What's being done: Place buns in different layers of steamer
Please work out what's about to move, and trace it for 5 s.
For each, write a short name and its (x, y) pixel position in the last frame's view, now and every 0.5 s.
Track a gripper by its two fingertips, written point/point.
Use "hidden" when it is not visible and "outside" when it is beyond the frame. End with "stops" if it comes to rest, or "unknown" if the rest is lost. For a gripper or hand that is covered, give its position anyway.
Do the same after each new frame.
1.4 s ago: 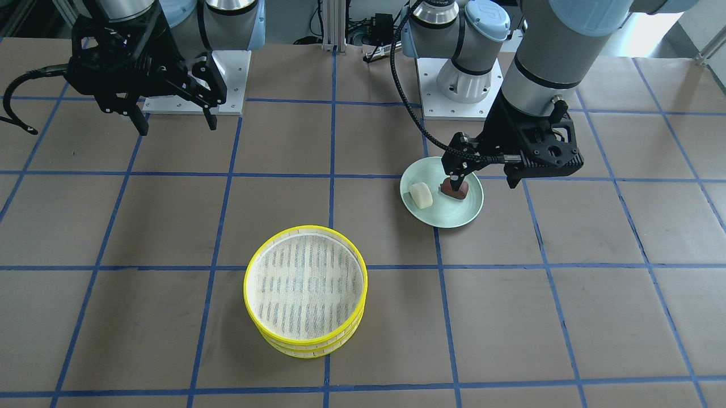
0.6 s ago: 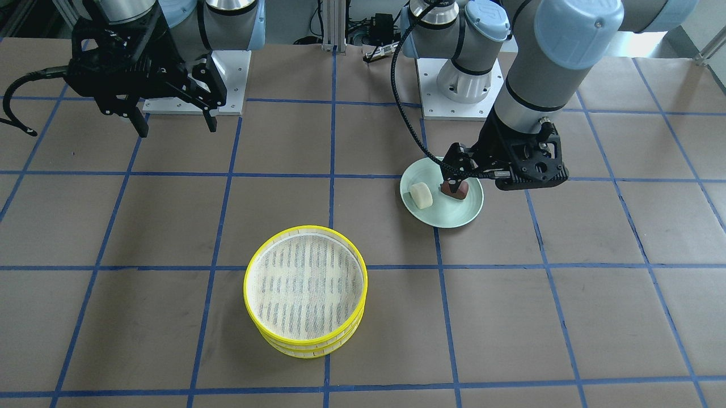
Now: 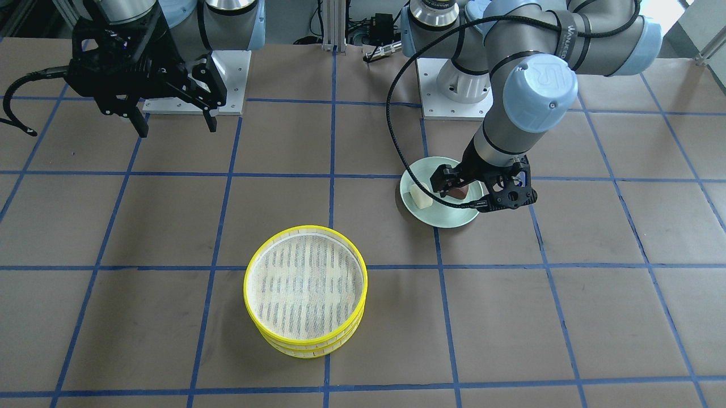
robot's left gripper: (484, 184)/(442, 193) (461, 184)/(425, 194) (451, 184)/(421, 193) (447, 187)/(418, 195) (445, 193)/(417, 201) (441, 190)/(416, 198) (440, 190)/(416, 198) (439, 191)/(415, 199) (437, 193)/(417, 199) stops

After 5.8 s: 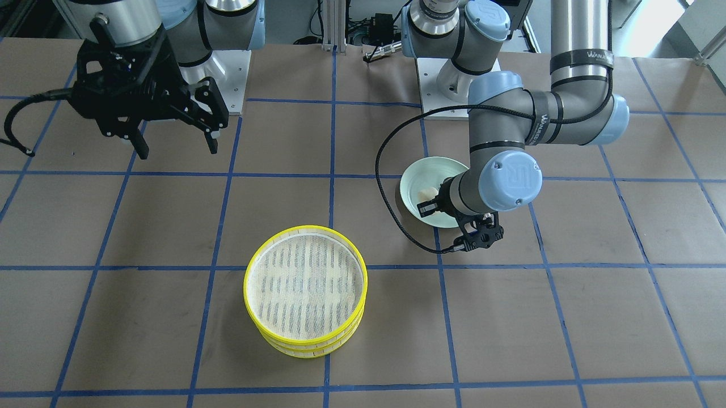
white bun: (429, 197) (449, 204) (468, 211) (478, 215) (478, 216) (478, 217) (465, 228) (449, 241) (434, 253) hidden hidden
yellow-rimmed steamer layer: (305, 287) (305, 287) (305, 287) (305, 287) (305, 287) (305, 287) (267, 278) (222, 267) (176, 256) (152, 252) (132, 249)
robot's left gripper: (436, 204)/(432, 206) (466, 205)/(463, 206) (480, 210)/(477, 211) (480, 211)/(477, 212) (480, 212)/(477, 213) (479, 214)/(477, 215) (483, 220)/(480, 221) (483, 232)/(481, 233) (451, 249)/(448, 250) (371, 277)/(368, 277) (330, 288)/(327, 288)
robot's right gripper: (213, 151)/(150, 156) (240, 233)/(178, 241) (265, 277)/(211, 284) (274, 291)/(224, 292) (268, 288)/(223, 288) (257, 289)/(236, 289) (244, 289)/(240, 289) (217, 277)/(213, 277) (121, 256)/(116, 256) (65, 241)/(60, 241) (55, 242)/(49, 242)

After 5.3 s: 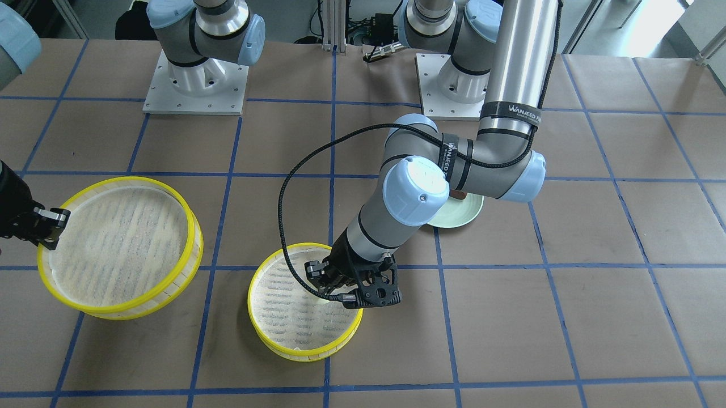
yellow-rimmed steamer layer: (120, 247) (125, 248) (129, 250) (154, 256) (228, 276) (274, 286) (310, 293) (307, 294) stops
robot's left gripper: (324, 291)/(321, 291) (330, 290)/(314, 292) (357, 271)/(322, 278) (426, 248)/(383, 260) (483, 222)/(444, 241) (477, 199)/(445, 223) (466, 183)/(438, 209) (468, 175)/(440, 201) (470, 176)/(443, 202) (468, 175)/(443, 199) (465, 174)/(443, 195)
robot's right gripper: (53, 244)/(48, 244) (55, 244)/(49, 244) (55, 244)/(50, 243) (82, 248)/(77, 248) (160, 262)/(155, 261) (238, 278)/(234, 277) (255, 279)/(251, 278) (255, 279)/(251, 278) (248, 280)/(244, 279) (249, 279)/(245, 278) (249, 274)/(245, 273)

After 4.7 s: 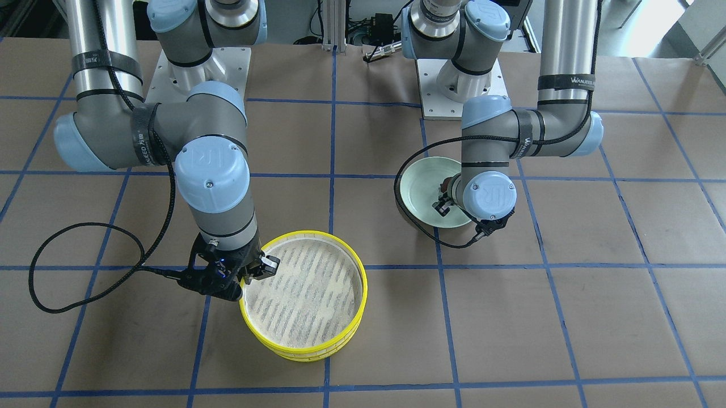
brown bun: hidden hidden hidden hidden hidden (443, 260) (395, 265) (347, 270) (327, 267) (323, 258) (320, 249)
robot's left gripper: (467, 175)/(443, 198) (465, 174)/(443, 195) (458, 183)/(449, 192) (463, 205)/(460, 208) (472, 229)/(469, 232) (442, 256)/(438, 258) (375, 258)/(371, 259) (327, 267)/(323, 267) (322, 268)/(305, 271) (347, 255)/(301, 264) (419, 231)/(370, 241)
robot's right gripper: (249, 277)/(245, 276) (249, 274)/(245, 273) (254, 276)/(239, 273) (246, 262)/(195, 256) (184, 225)/(122, 221) (175, 170)/(109, 169) (186, 152)/(123, 151) stops

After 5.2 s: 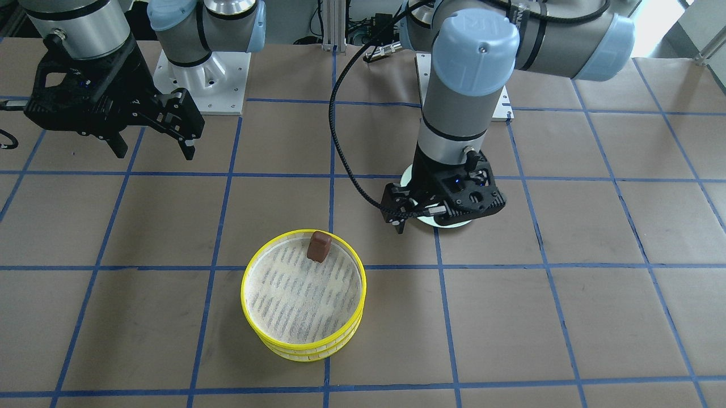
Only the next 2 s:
robot's left gripper: (448, 218)/(399, 230) (488, 179)/(436, 188) (485, 171)/(432, 172) (481, 168)/(428, 166) (481, 164)/(428, 163)

